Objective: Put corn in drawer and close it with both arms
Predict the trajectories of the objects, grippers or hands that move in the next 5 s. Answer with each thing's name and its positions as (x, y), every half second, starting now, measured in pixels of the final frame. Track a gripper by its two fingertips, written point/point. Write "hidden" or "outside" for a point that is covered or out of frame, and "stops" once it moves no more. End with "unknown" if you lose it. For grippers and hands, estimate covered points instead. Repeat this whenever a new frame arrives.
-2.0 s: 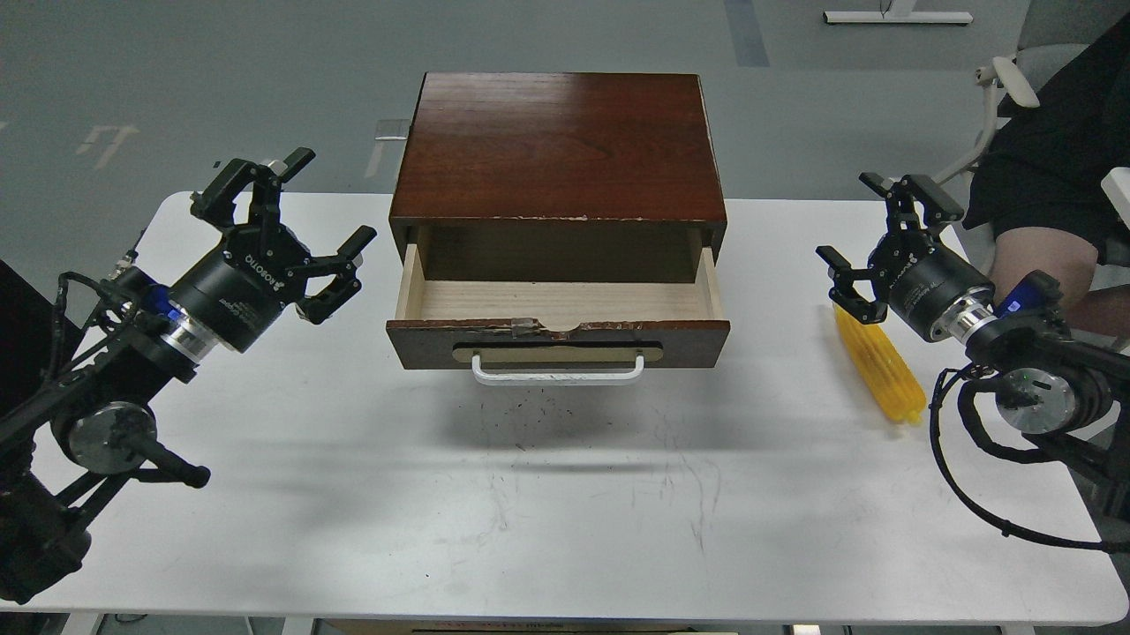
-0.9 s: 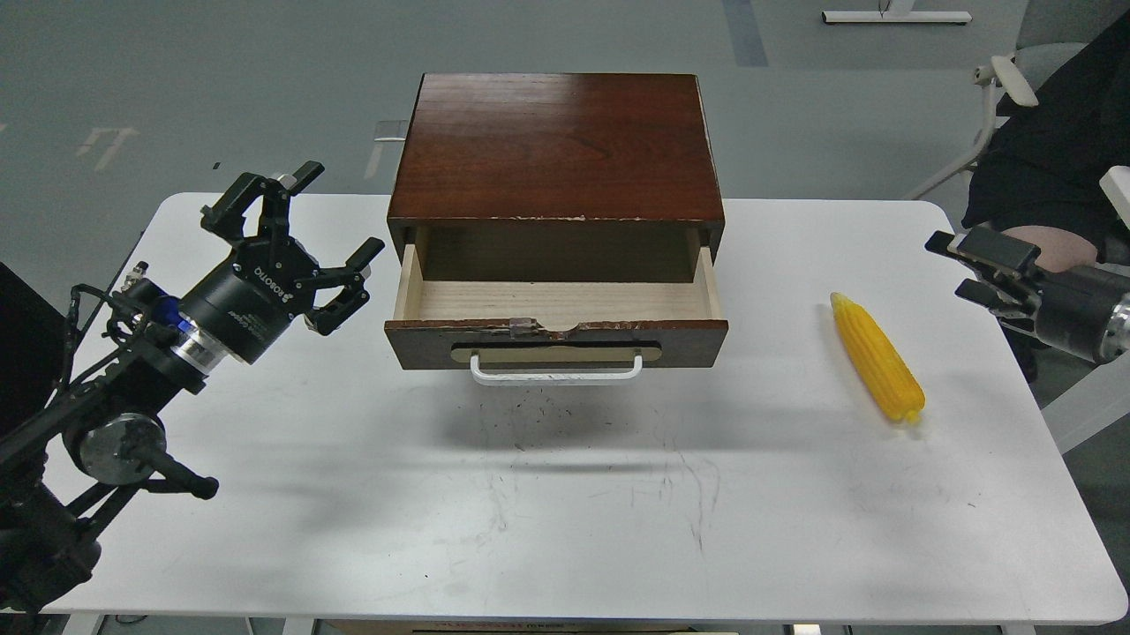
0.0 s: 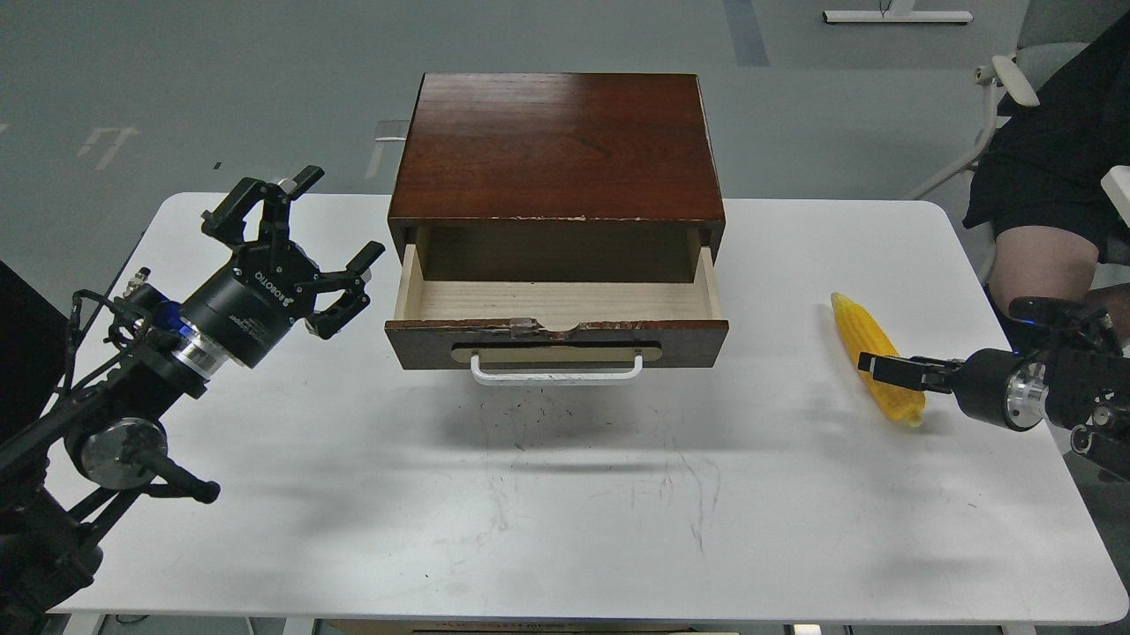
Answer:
yellow corn cob: (878, 358) (865, 326) (853, 200) (661, 97) (583, 220) (566, 271) (589, 298) (597, 307) stops
robot's left gripper: (307, 163)/(368, 232) (306, 163)/(367, 232) (303, 158)/(365, 227) (299, 155)/(362, 225) (293, 155)/(355, 225) (293, 155)/(355, 225) (293, 155)/(355, 225) (287, 150)/(351, 220) (280, 146)/(347, 215) (368, 159)/(404, 223) (580, 365)/(569, 363)
robot's right gripper: (866, 360)/(907, 364) (865, 357)/(867, 357) (847, 210)/(849, 210) (661, 122)/(664, 120) (621, 241)/(622, 237) (597, 304)/(605, 261) (594, 312)/(611, 236) (613, 120)/(668, 105) (846, 130)/(830, 196) (862, 209)/(839, 272) (861, 222)/(840, 284)

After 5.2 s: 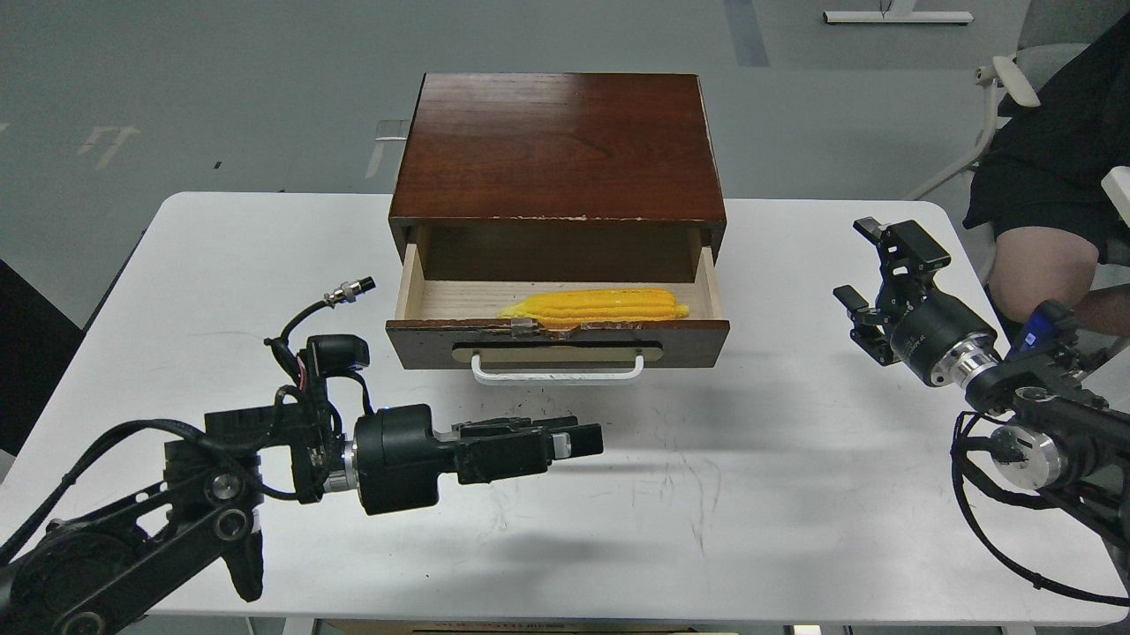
yellow corn cob: (597, 307) (597, 307) (597, 307) (595, 302) (591, 283) (591, 265) hidden hidden hidden hidden hidden
wooden drawer with white handle: (558, 305) (558, 305) (558, 305) (556, 301) (553, 285) (555, 263) (556, 244) (556, 233) stops
robot's left gripper: (600, 423)/(600, 423) (564, 397)/(564, 397) (542, 385)/(542, 385) (529, 377)/(529, 377) (515, 348)/(515, 348) (510, 322)/(510, 322) (511, 297)/(511, 297) (511, 278)/(511, 278) (507, 276)/(507, 276) (466, 233)/(476, 285) (332, 228)/(378, 292)

